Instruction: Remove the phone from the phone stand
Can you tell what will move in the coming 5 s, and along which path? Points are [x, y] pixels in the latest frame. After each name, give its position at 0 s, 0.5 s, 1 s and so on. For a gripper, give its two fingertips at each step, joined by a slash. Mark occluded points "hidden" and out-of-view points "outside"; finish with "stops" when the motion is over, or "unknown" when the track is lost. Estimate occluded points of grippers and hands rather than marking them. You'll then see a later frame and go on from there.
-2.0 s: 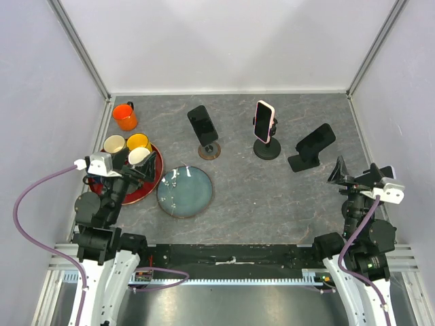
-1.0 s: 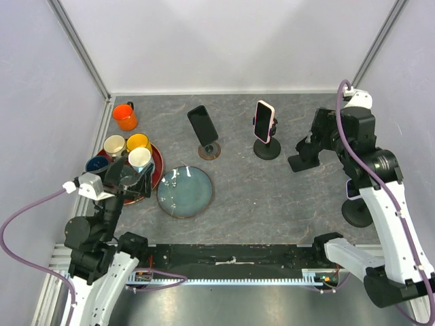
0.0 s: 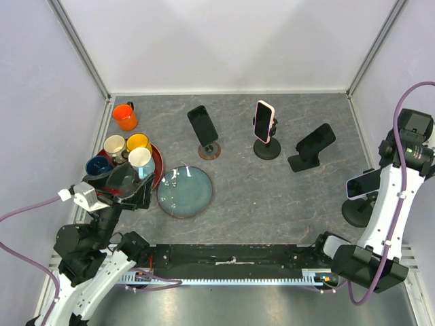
phone in lavender case: [370, 181] [368, 183] [362, 179] [348, 182] [314, 170] [261, 167] [232, 164] stops
black round-base clamp stand: [362, 202] [362, 203] [357, 203] [352, 207] [318, 189] [269, 178] [241, 176] stops
robot's left gripper: [130, 161]/[153, 171] [132, 161]/[155, 172] [138, 160]/[160, 171] [140, 159]/[163, 170] [141, 158]/[164, 167] [144, 156]/[168, 164] [149, 156]/[172, 163] [156, 157]/[179, 165] [156, 158]/[179, 165] [161, 154]/[184, 160] [198, 150]/[221, 157]
robot's right gripper: [398, 156]/[419, 179] [374, 168]/[393, 189] [372, 172]/[380, 182] [367, 172]/[369, 175] [329, 157]/[331, 159] [269, 158]/[271, 158] [235, 157]/[237, 157] [237, 156]/[239, 156] [237, 156]/[251, 157] [245, 149]/[265, 148] [258, 171]/[278, 167]

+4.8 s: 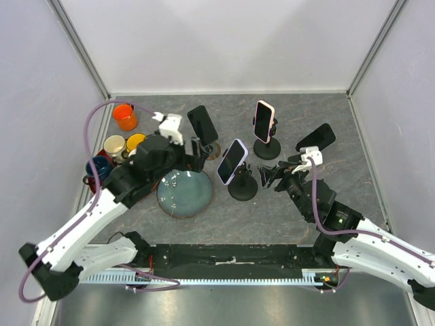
phone in lavender case: [232, 162] hidden hidden hidden hidden hidden hidden hidden hidden hidden [212, 174]
black round-base clamp stand: [241, 177] [241, 177] [241, 177] [240, 178] [238, 180] [238, 181] [238, 182] [240, 183] [241, 184] [242, 184] [246, 185]
robot's left gripper: [184, 148]/[207, 154] [224, 148]/[250, 157] [225, 146]/[250, 154] [226, 147]/[247, 154] [233, 152]/[238, 154] [230, 154]/[233, 155] [227, 155]/[230, 156] [227, 157]/[230, 158] [228, 155]/[231, 156] [229, 158]/[232, 159] [213, 157]/[216, 157]
robot's right gripper: [259, 164]/[278, 161] [259, 180]/[278, 175] [256, 182]/[273, 175] [253, 185]/[270, 178] [247, 187]/[264, 179] [235, 190]/[251, 180] [228, 179]/[243, 168] [225, 176]/[237, 166] [228, 172]/[233, 167] [234, 168]/[239, 164] [236, 169]/[241, 165]

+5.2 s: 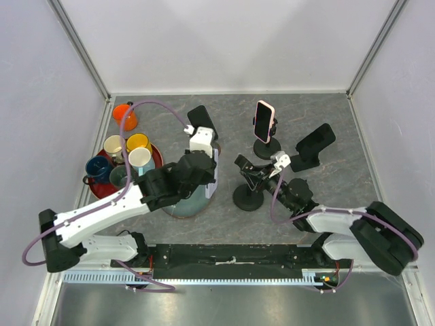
phone in lavender case: [212, 174] [224, 187] [229, 190] [232, 191] [237, 193] [239, 197] stops
black round-base clamp stand: [248, 185] [277, 182] [287, 189] [292, 192] [296, 193] [300, 194] [313, 194] [330, 181] [351, 174] stops
robot's left gripper: [212, 162]/[215, 163] [226, 175]/[229, 175] [230, 181]/[232, 182] [231, 182]/[237, 185] [234, 186]/[245, 192] [236, 193]/[253, 200] [200, 155]/[223, 155] [157, 160]/[182, 161] [149, 161]/[174, 162] stops
robot's right gripper: [242, 170]/[247, 166] [277, 165]/[283, 163] [289, 173]/[296, 173] [295, 175]/[302, 175] [301, 175]/[308, 176] [307, 175]/[314, 177] [323, 174]/[330, 177] [339, 161]/[347, 166] [372, 158]/[379, 164] [369, 156]/[375, 161] [361, 151]/[379, 166]

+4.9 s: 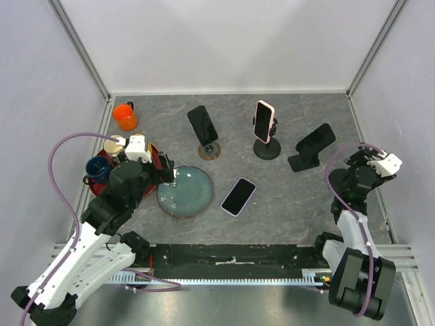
black phone: [316, 141] [316, 141] [316, 141] [316, 141] [316, 141] [316, 141] [316, 140] [315, 137] [312, 134] [285, 154] [268, 191]
robot's right gripper: [362, 151]/[379, 166] [367, 143]/[387, 161] [346, 122]/[372, 131] [295, 126]/[316, 122] [312, 119]/[334, 122] [317, 128]/[336, 134] [318, 136]/[326, 139] [320, 136]/[322, 136] [319, 128]/[322, 128] [292, 149]/[294, 149] [274, 185]/[276, 186]

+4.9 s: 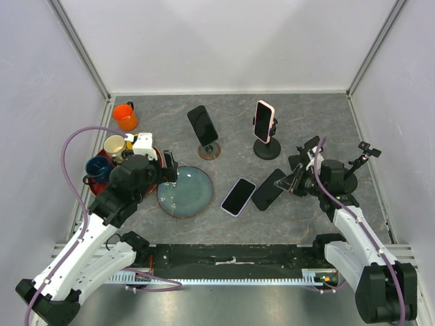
phone in lavender case: [239, 197] [236, 195] [235, 193] [235, 192] stops
black phone: [269, 190] [258, 198] [253, 200] [250, 205] [246, 206] [240, 210] stops
robot's right gripper: [276, 183]/[277, 183] [263, 192]/[265, 193] [260, 195]/[261, 196] [256, 199]/[259, 202] [248, 198]/[255, 205] [243, 202]/[253, 209] [250, 206]/[262, 212] [258, 196]/[275, 198] [267, 153]/[284, 151] [272, 138]/[284, 136] [263, 137]/[272, 136]

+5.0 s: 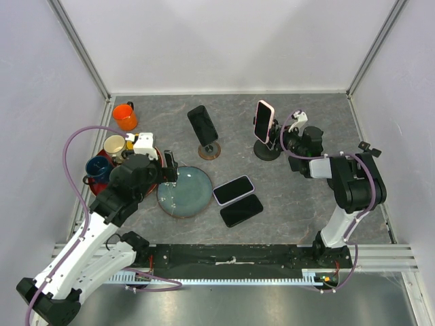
phone in pink case: [264, 122] [268, 114] [266, 129] [278, 140] [279, 152] [276, 155] [275, 156] hidden hidden hidden hidden
black round-base clamp stand: [267, 141] [266, 137] [262, 153] [274, 164] [275, 174] stops
robot's left gripper: [152, 163]/[176, 163] [152, 163]/[176, 163] [153, 163]/[177, 164] [154, 164]/[177, 165] [177, 160]/[199, 162] [225, 140]/[250, 145] [258, 139]/[283, 146] [267, 146]/[292, 154] [266, 150]/[283, 155] [267, 151]/[280, 155] [269, 152]/[271, 153]
robot's right gripper: [263, 137]/[272, 135] [262, 134]/[267, 133] [261, 149]/[264, 148] [273, 160]/[277, 159] [275, 169]/[279, 169] stops

